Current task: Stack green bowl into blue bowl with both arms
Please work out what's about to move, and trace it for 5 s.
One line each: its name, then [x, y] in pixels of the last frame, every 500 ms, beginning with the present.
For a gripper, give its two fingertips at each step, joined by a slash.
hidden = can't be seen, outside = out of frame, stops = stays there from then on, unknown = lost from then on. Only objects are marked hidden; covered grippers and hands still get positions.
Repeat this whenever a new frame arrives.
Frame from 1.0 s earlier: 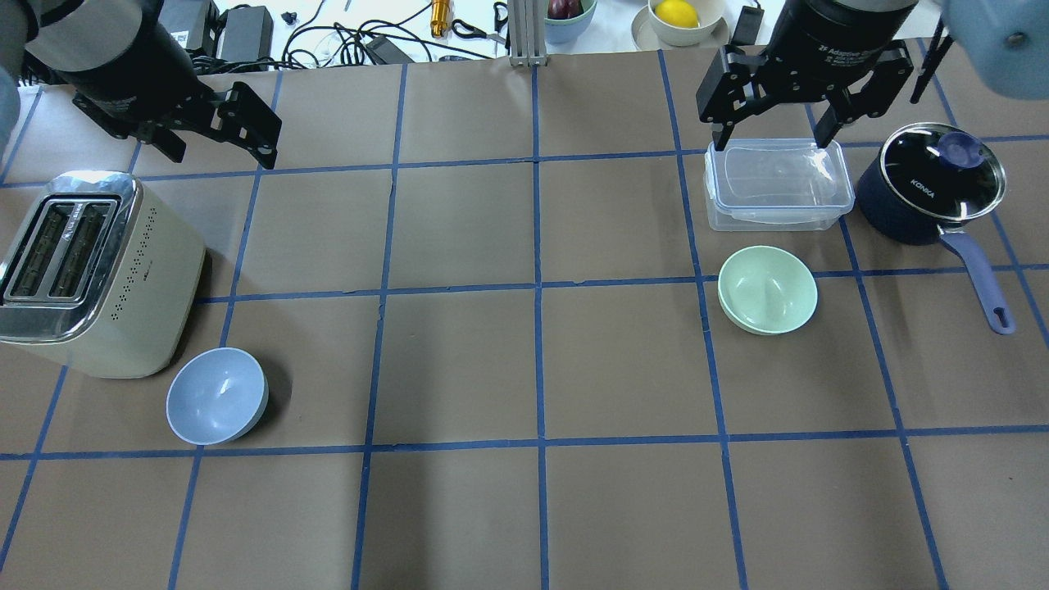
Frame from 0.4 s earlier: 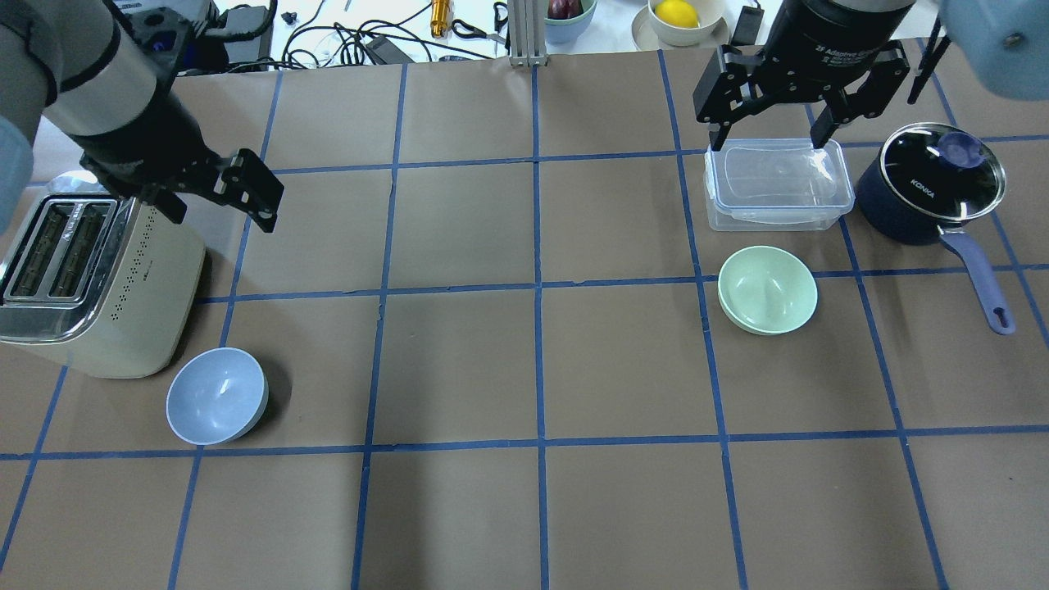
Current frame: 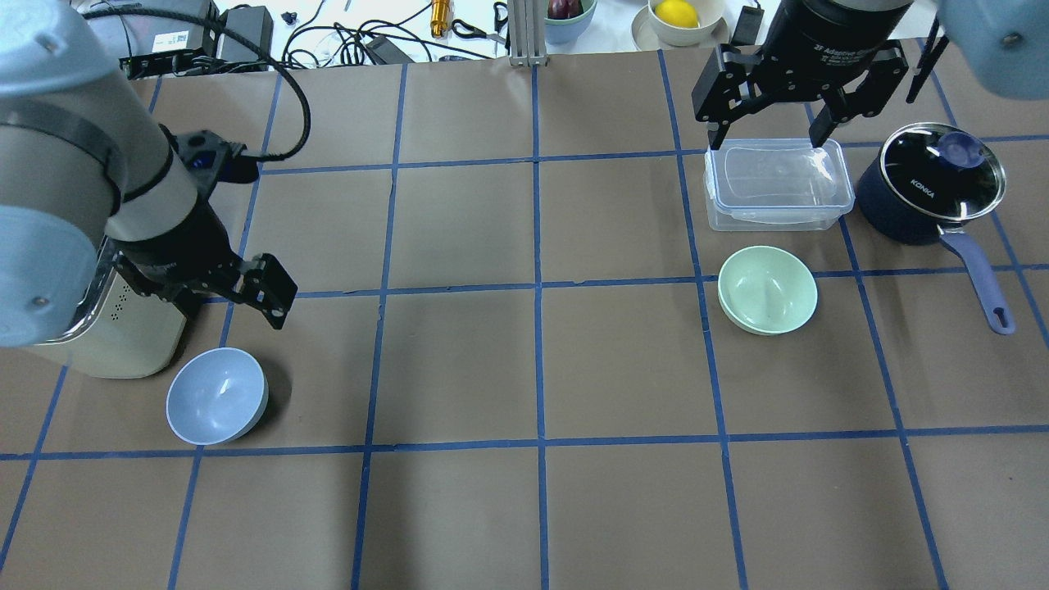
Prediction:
blue bowl: [216, 397] [216, 397] [229, 391] [243, 384] [272, 371] [405, 311] [480, 276] [510, 266] [519, 262] stops
robot's left gripper: [200, 313]/[280, 322] [219, 387]/[287, 391] [232, 414]/[290, 418] [250, 407]/[271, 411] [311, 364]/[314, 364] [446, 284]/[449, 283] [525, 251]/[528, 250] [547, 243]/[550, 241] [473, 198]/[529, 184] [301, 141]/[379, 135] [240, 145]/[322, 145]
robot's right gripper: [717, 141]/[810, 140] [717, 142]/[810, 141] [718, 143]/[811, 141] [717, 143]/[811, 142] [717, 144]/[810, 142] [717, 144]/[810, 143] [719, 145]/[812, 143] [720, 146]/[813, 144] [751, 180]/[841, 176] [795, 245]/[871, 244] [773, 272]/[837, 274]

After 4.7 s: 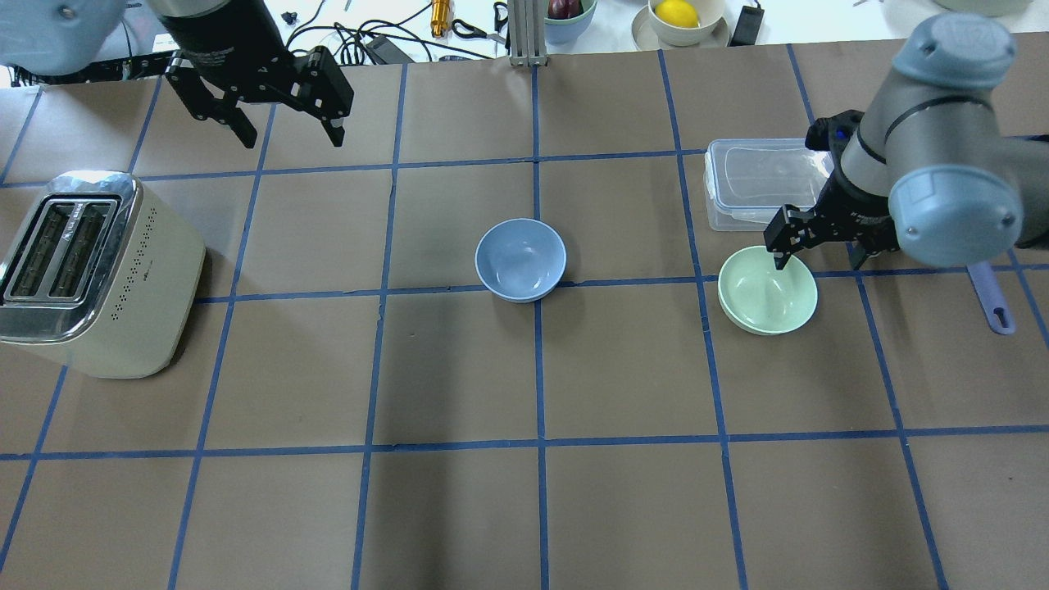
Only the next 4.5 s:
green bowl: [767, 290] [767, 290] [761, 287] [723, 272] [622, 242] [537, 229] [515, 248] [521, 256] stops
robot's left gripper: [256, 142]/[337, 141] [234, 145]/[316, 146] [214, 152]/[298, 154] [213, 158]/[297, 161] [213, 163]/[298, 165] [214, 164]/[299, 166] [216, 170]/[301, 172] [216, 175]/[301, 177] [216, 166]/[301, 168] [216, 160]/[301, 162]
robot's right gripper: [784, 261]/[853, 262] [776, 277]/[837, 279] [790, 284]/[823, 285] [784, 266]/[786, 266] [682, 230]/[684, 231] [581, 238]/[583, 238] [556, 240]/[573, 244] [588, 170]/[653, 184] [717, 137]/[804, 140] [750, 144]/[846, 146]

